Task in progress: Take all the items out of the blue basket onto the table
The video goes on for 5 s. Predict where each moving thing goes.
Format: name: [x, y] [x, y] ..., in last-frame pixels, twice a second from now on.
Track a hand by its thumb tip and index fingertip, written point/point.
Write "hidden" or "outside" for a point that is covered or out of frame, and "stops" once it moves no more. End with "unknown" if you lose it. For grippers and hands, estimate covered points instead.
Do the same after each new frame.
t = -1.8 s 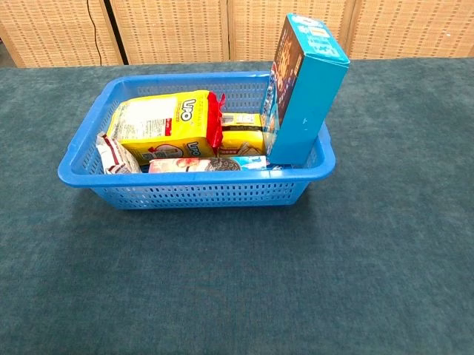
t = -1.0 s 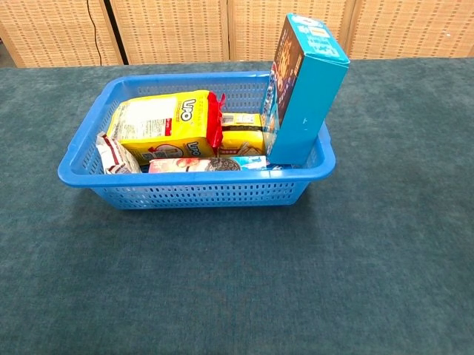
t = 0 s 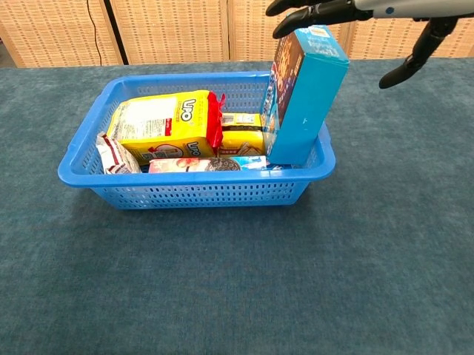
tall turquoise cookie box: [302, 90] [301, 95] [301, 87] [315, 15] [360, 28] [367, 63] [360, 77] stops
left robot hand: outside outside outside outside outside outside outside [16, 127]/[68, 26] [95, 132]/[136, 47] [140, 140]/[175, 67] [166, 155]/[196, 88]
right robot hand: [381, 85]/[275, 35] [354, 95]/[280, 68] [333, 88]/[283, 78] outside [393, 41]/[369, 15] [386, 67]/[344, 10] outside outside outside outside outside

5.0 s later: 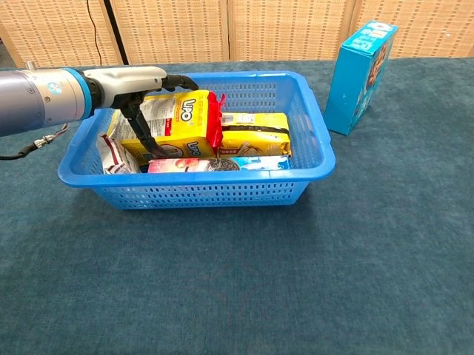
yellow Lipo snack bag: [167, 126] [170, 99] [72, 49] [58, 77] [72, 108] stops
white and red snack pouch: [118, 160] [130, 156] [123, 158] stops
left robot hand: [166, 155]/[196, 88] [175, 115]/[187, 56] [74, 53]/[72, 14] [42, 58]/[42, 6] outside outside outside outside outside outside outside
right robot hand: outside outside outside outside outside [364, 81]/[326, 0] [297, 106]/[250, 26] [243, 128]/[203, 56] [238, 151]/[203, 85] [245, 158]/[205, 105] [244, 159]/[213, 120]

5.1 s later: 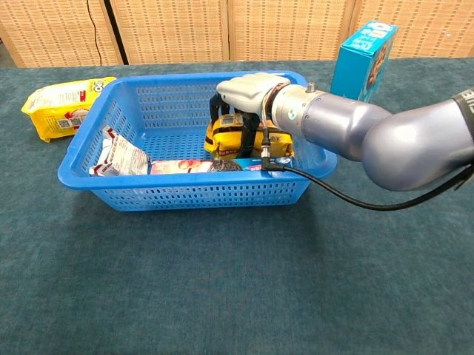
yellow packet with black stripe: [250, 137] [250, 58] [356, 71] [418, 110] [402, 162] stops
right robot hand: [243, 159]/[215, 123] [233, 84]/[207, 30] [337, 101]/[303, 51] [406, 112]/[358, 53] [361, 75]/[319, 9] [263, 134]/[202, 54] [251, 160]/[190, 96] [241, 171]/[186, 125] [238, 151]/[195, 101] [249, 161]/[193, 98] [261, 180]/[201, 132]

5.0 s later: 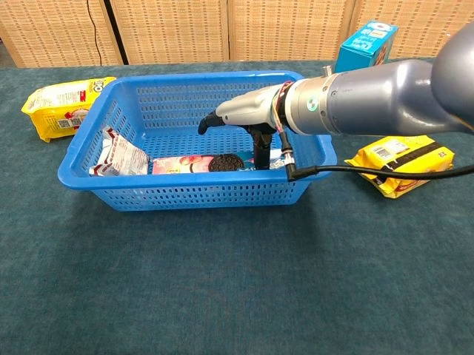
pink and blue Oreo box: [223, 169] [216, 154] [253, 90] [364, 28] [437, 93] [407, 227] stops
left robot hand: outside outside outside outside outside [0, 104]/[35, 18] [63, 132]/[123, 43] [121, 173]/[174, 101] [123, 172]/[173, 106] [118, 180]/[173, 124] [116, 185]/[171, 132]
right robot hand: [261, 180]/[201, 132] [252, 168]/[210, 125] [284, 107]/[254, 73] [394, 50]/[368, 12] [473, 124]/[450, 70] [473, 96]/[460, 21] outside outside outside outside outside

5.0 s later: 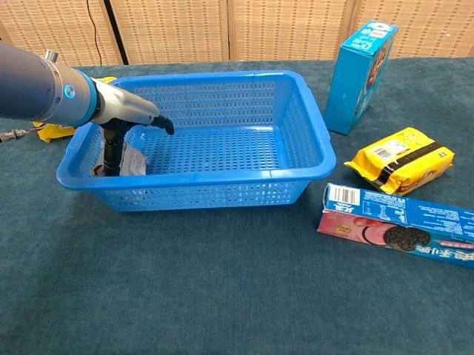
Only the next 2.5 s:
white and red snack pouch: [119, 160] [118, 158] [136, 100] [31, 52] [11, 142] [48, 168]
left robot hand: [116, 185]/[171, 132] [121, 178]/[139, 160] [145, 120]/[154, 96] [38, 66]/[47, 41] [0, 129]/[12, 95] outside

